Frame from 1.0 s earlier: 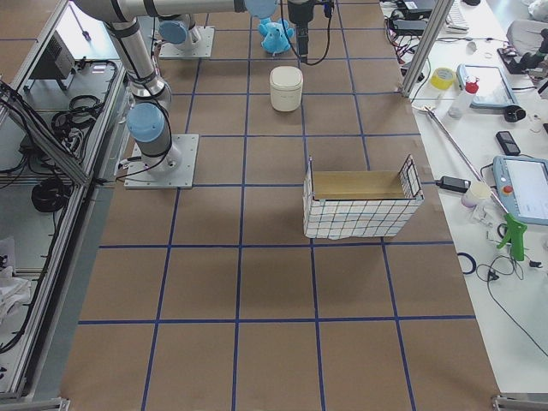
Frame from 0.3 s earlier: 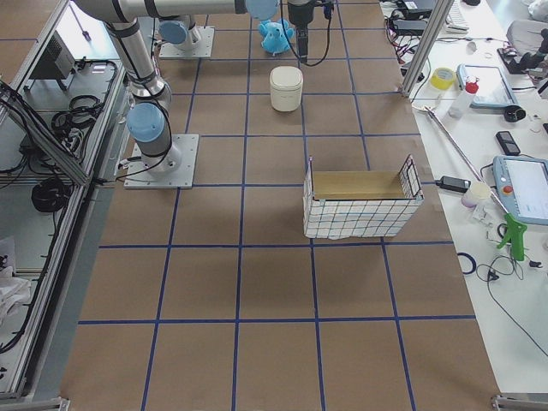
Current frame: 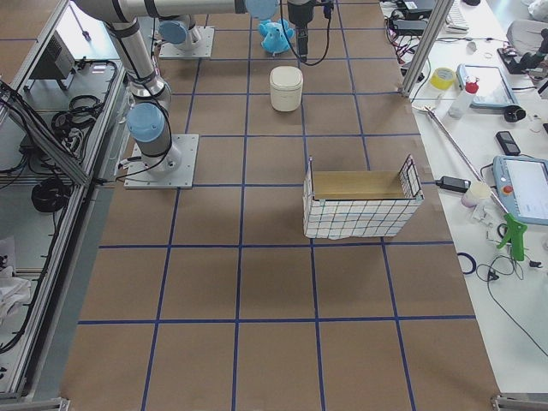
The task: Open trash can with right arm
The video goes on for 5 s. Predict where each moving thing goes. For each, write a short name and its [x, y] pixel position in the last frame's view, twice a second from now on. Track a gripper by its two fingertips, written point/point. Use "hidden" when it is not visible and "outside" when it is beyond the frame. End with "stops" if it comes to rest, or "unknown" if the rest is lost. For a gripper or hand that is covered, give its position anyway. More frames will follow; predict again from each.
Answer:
black robot gripper: [304, 63]/[304, 61] [304, 60]/[304, 58] [302, 61]/[302, 59] [298, 63]/[298, 62] [294, 66]/[294, 65] [292, 72]/[292, 70] [290, 78]/[290, 76] [288, 84]/[288, 82] [289, 81]/[289, 79] [291, 76]/[291, 74] [298, 66]/[298, 65]

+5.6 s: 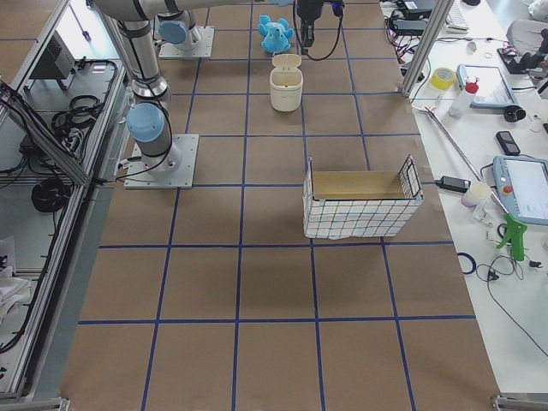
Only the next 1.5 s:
black robot gripper: [306, 55]/[306, 53] [313, 54]/[313, 53] [320, 54]/[320, 52] [324, 54]/[324, 52]

